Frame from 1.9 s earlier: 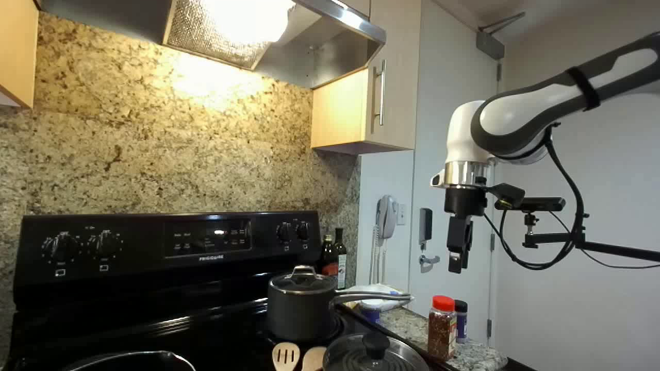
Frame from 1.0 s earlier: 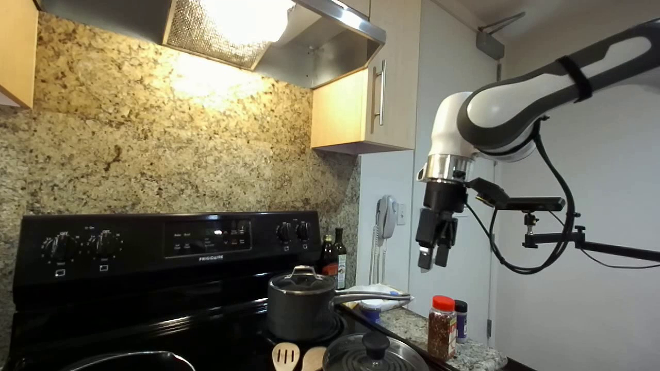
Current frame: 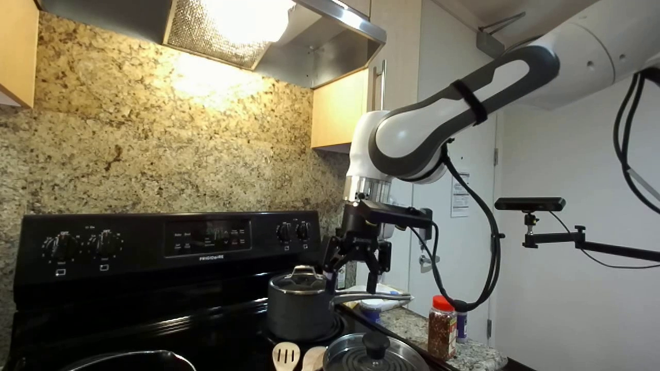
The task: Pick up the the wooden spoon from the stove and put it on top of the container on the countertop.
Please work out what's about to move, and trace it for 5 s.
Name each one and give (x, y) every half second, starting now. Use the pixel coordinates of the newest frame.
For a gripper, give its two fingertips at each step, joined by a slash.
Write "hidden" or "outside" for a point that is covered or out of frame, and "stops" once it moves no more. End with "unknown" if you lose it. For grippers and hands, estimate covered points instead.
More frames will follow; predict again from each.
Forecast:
gripper: (369, 293)/(331, 293) (357, 315)/(312, 311) (303, 364)/(256, 348) outside outside outside outside outside outside (276, 359)/(263, 356) (289, 370)/(255, 359)

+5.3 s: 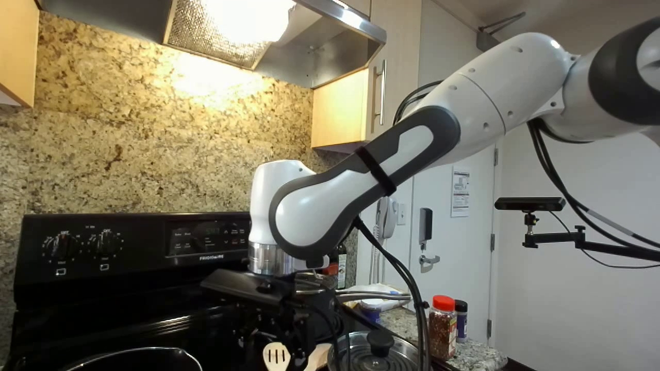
slotted wooden spoon: (276, 358) (276, 358) (275, 361) (274, 363) hidden hidden hidden hidden hidden (255, 364) (252, 363)
gripper: outside/(251, 361) outside outside outside outside outside outside outside outside outside (288, 360)/(272, 362)

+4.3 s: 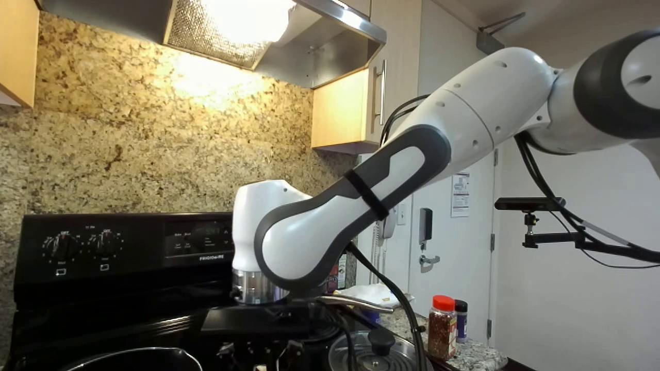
wooden spoon: hidden hidden (350, 304) (354, 304) (362, 305) (394, 284) (438, 283) (440, 283) (444, 272) (448, 266) (453, 296)
gripper: outside outside (339, 323)/(325, 327) (385, 308)/(373, 314) (384, 307)/(371, 312) (407, 284)/(395, 287) (461, 289)/(449, 290) (462, 289)/(450, 291) (474, 275)/(465, 276) (473, 271)/(464, 270) (479, 303)/(470, 304)

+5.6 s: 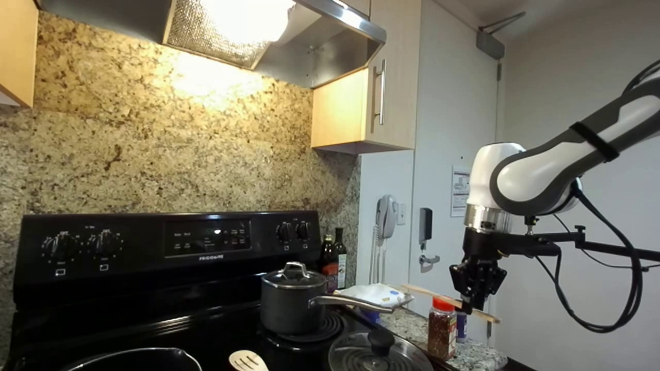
gripper: (476, 312)/(467, 312) (485, 309)/(476, 310) (484, 308)/(475, 309) (471, 307)/(462, 308) (467, 307)/(458, 308) (467, 307)/(458, 309) (473, 306)/(452, 309) (474, 299)/(443, 299) (498, 249)/(469, 248) (497, 242)/(469, 241) (481, 238)/(458, 241)

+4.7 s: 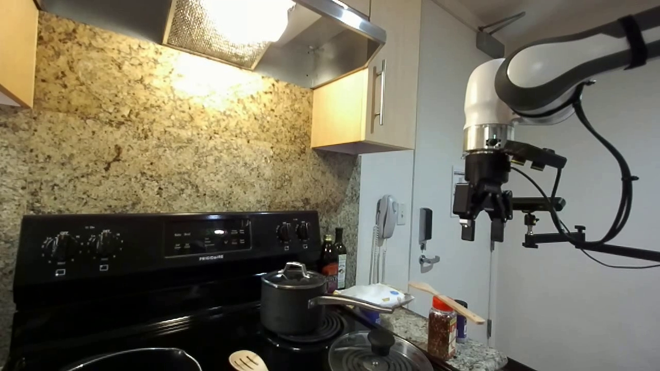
gripper: (496, 241)/(469, 241) (457, 243)/(438, 249) (407, 251)/(392, 261) (389, 277)/(374, 289) (383, 299)/(368, 313) (378, 303)/(370, 310) (376, 297)/(376, 297) (386, 281)/(381, 284) (389, 278)/(376, 287) (389, 279)/(374, 290) (387, 285)/(374, 297)

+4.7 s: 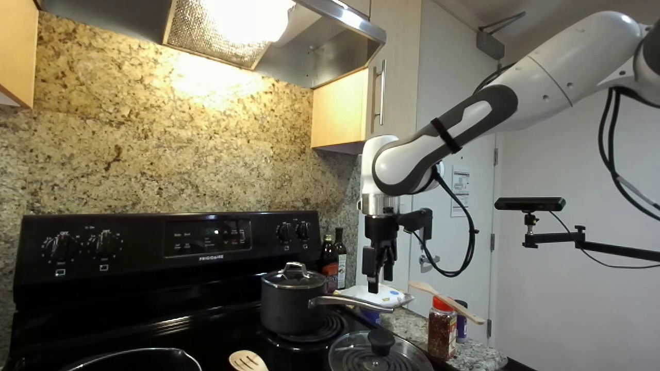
gripper: (388, 280)/(374, 292) (386, 288)/(373, 301) (378, 289)/(366, 301) (374, 289)/(361, 301) (369, 291)/(356, 303) (365, 294)/(356, 302) (368, 288)/(354, 298) (368, 289)/(354, 299) (367, 304)/(353, 316) (365, 316)/(358, 322) (367, 321)/(366, 322)

